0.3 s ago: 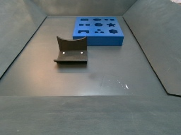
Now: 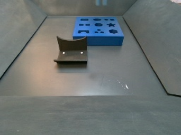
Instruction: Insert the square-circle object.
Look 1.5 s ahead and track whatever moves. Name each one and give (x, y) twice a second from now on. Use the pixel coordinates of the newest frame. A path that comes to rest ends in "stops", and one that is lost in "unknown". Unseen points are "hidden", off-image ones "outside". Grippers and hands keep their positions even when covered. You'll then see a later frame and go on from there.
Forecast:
light blue two-pronged peg: (101, 2) (108, 6) (110, 8) (111, 8)

